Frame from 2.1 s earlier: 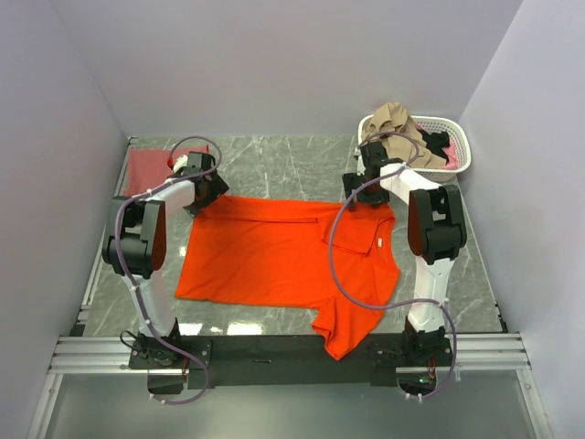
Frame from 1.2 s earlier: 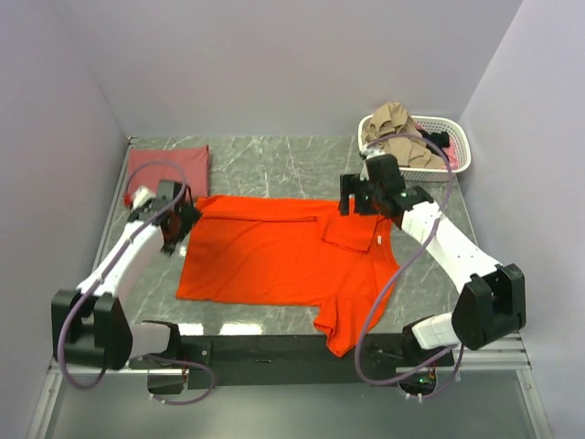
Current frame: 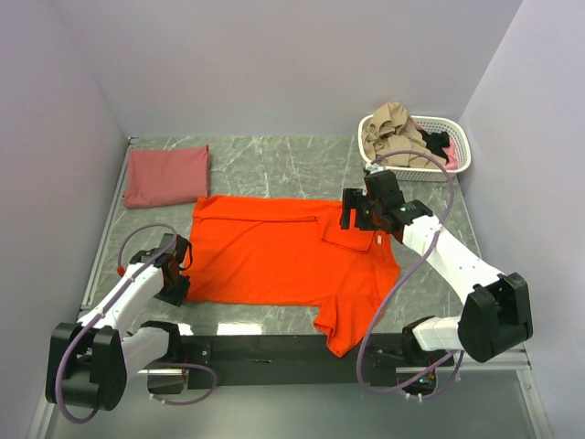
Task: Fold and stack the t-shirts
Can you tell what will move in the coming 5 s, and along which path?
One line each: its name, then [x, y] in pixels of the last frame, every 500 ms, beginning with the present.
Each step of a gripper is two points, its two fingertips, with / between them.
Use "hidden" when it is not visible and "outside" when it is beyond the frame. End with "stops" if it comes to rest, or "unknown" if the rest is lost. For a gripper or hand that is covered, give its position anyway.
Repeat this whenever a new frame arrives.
orange t-shirt: [297, 258] [297, 258] [297, 258] [297, 258] [297, 256] [296, 251] [295, 245] [293, 240] [291, 235] stops
robot's left gripper: [181, 302]/[184, 296] [181, 290]/[181, 290] [181, 288]/[181, 288] [181, 288]/[181, 288] [181, 288]/[181, 288] [184, 277]/[184, 277] [187, 254]/[187, 254] [189, 238]/[189, 238] [188, 232]/[188, 232] [183, 239]/[195, 216] [170, 232]/[184, 204]
robot's right gripper: [340, 222]/[368, 223] [312, 299]/[336, 285] [327, 353]/[346, 335] [332, 354]/[347, 340] [346, 343]/[347, 342] [350, 310]/[351, 309] [349, 268]/[349, 268] [356, 233]/[356, 233] [354, 211]/[355, 211] [343, 200]/[350, 197] [334, 203]/[362, 200]

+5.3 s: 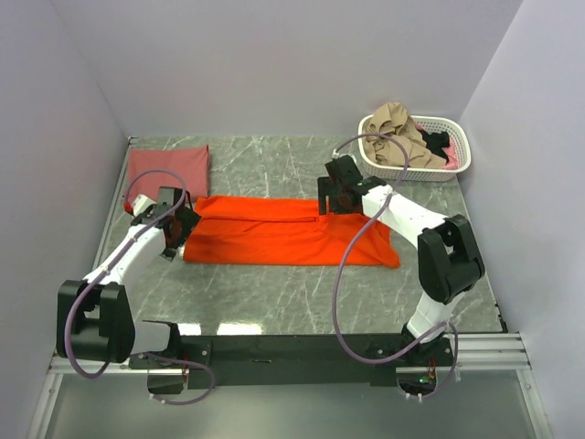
robot's left gripper: [175, 249]/[192, 223] [174, 260]/[192, 235] [173, 261]/[192, 236] [173, 261]/[192, 236] [175, 259]/[194, 234] [187, 246]/[206, 223] [189, 248]/[209, 226] [187, 248]/[206, 226] [185, 249]/[204, 227] [185, 250]/[204, 228] [183, 262]/[201, 239]
robot's right gripper: [323, 211]/[348, 209] [308, 221]/[322, 220] [320, 226]/[320, 226] [311, 210]/[311, 210] [301, 213]/[323, 213] [342, 210]/[362, 210] [345, 210]/[355, 209] [354, 209]/[354, 209] [352, 199]/[365, 199] [341, 217]/[367, 225] [353, 236]/[377, 249]

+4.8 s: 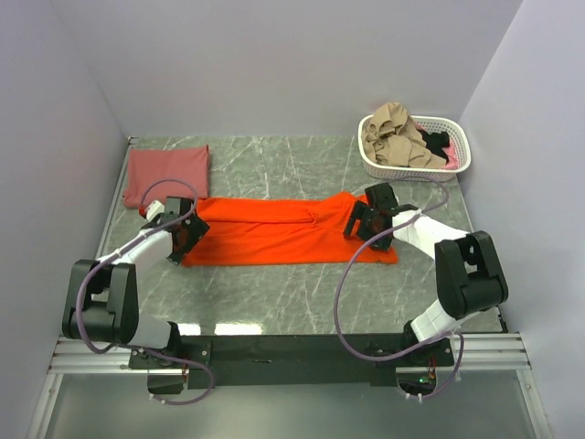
orange t-shirt: [292, 230] [293, 240] [293, 240] [291, 240] [282, 240] [285, 245] [288, 248] [288, 248] [289, 243] [303, 223] [303, 223]
robot's left gripper: [184, 255]/[203, 232] [186, 286]/[203, 259] [200, 233]/[219, 210] [208, 235]/[227, 215] [229, 281]/[247, 258] [252, 323]/[272, 299] [252, 293]/[276, 272] [206, 268]/[226, 243] [205, 271]/[228, 249] [225, 283]/[248, 265] [247, 287]/[261, 280]
robot's right gripper: [346, 236]/[371, 247] [357, 236]/[381, 249] [353, 225]/[377, 239] [334, 215]/[357, 229] [294, 184]/[317, 193] [279, 165]/[300, 174] [282, 161]/[306, 166] [274, 229]/[303, 230] [285, 219]/[311, 222] [298, 204]/[324, 206] [308, 231]/[335, 235]

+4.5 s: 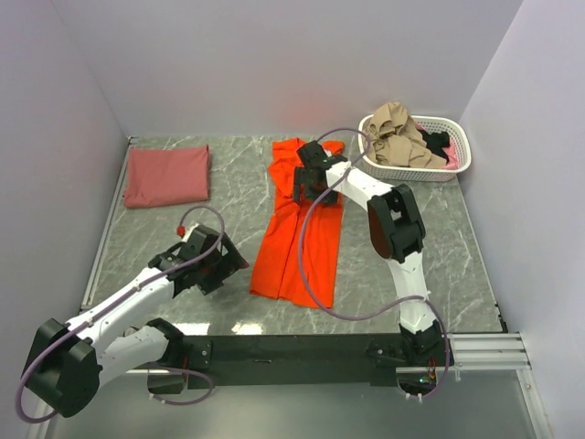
orange t-shirt: [303, 223] [303, 223] [303, 226] [300, 238] [300, 240] [300, 239] [299, 220] [300, 210] [300, 204] stops
robot's left gripper: [224, 282]/[247, 264] [245, 288]/[260, 280] [261, 293]/[263, 292] [257, 311]/[259, 310] [259, 316]/[261, 315] [259, 314]/[261, 313] [268, 261]/[268, 260] [272, 213]/[272, 213] [272, 205]/[273, 205] [261, 207]/[285, 196] [241, 221]/[266, 209]
robot's right gripper: [298, 203]/[324, 204] [307, 225]/[333, 230] [319, 268]/[344, 274] [326, 303]/[349, 309] [326, 321]/[344, 326] [328, 316]/[328, 316] [318, 267]/[318, 267] [325, 224]/[325, 224] [328, 216]/[328, 216] [320, 204]/[334, 208] [303, 217]/[324, 219]

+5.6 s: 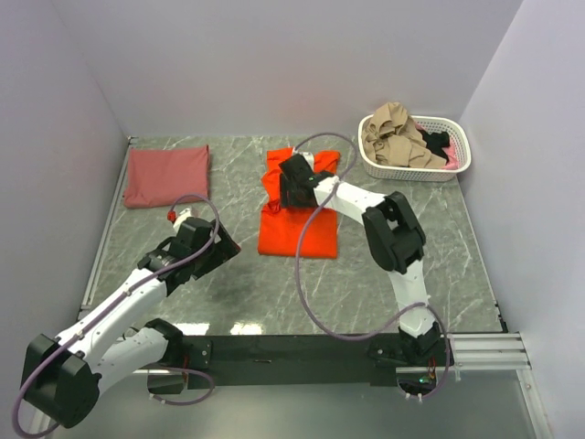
orange t-shirt: [300, 203] [300, 203] [300, 203] [300, 203] [299, 205] [292, 245] [290, 243] [292, 232] [293, 224] [293, 219] [292, 218]
robot's left gripper: [214, 264]/[238, 247] [220, 262]/[244, 246] [244, 254]/[264, 242] [260, 247]/[263, 245] [263, 246]/[263, 246] [258, 295]/[258, 295] [248, 295]/[248, 295] [250, 236]/[250, 236] [249, 204]/[249, 204] [252, 194]/[252, 194] [241, 190]/[264, 174]
robot's right gripper: [287, 204]/[308, 203] [311, 191]/[334, 193] [322, 248]/[344, 253] [322, 252]/[337, 257] [330, 255]/[330, 255] [325, 299]/[325, 299] [328, 289]/[328, 289] [337, 238]/[337, 238] [332, 202]/[332, 202] [325, 187]/[325, 187] [311, 174]/[331, 180]

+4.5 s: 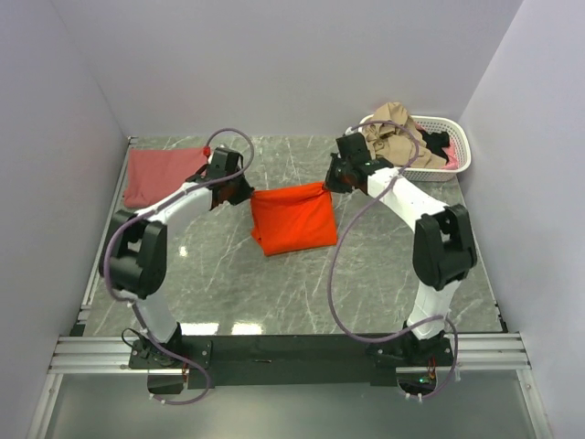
orange t-shirt: [292, 219] [292, 218] [292, 218] [289, 225] [279, 247] [276, 255] [276, 257] [276, 257] [279, 255] [264, 231] [238, 203]
robot's left gripper: [253, 193]/[253, 193] [242, 189]/[264, 174] [259, 196]/[279, 181] [261, 197]/[280, 182] [248, 221]/[268, 207] [227, 217]/[250, 203] [219, 255]/[243, 242] [239, 261]/[260, 252] [252, 254]/[253, 254] [238, 225]/[238, 225] [211, 184]/[212, 184]
robot's right gripper: [325, 187]/[325, 187] [310, 174]/[331, 181] [295, 174]/[315, 184] [298, 175]/[315, 187] [293, 204]/[309, 216] [302, 197]/[323, 207] [345, 211]/[372, 220] [357, 218]/[385, 227] [359, 221]/[388, 230] [363, 224]/[393, 233] [366, 226]/[396, 234]

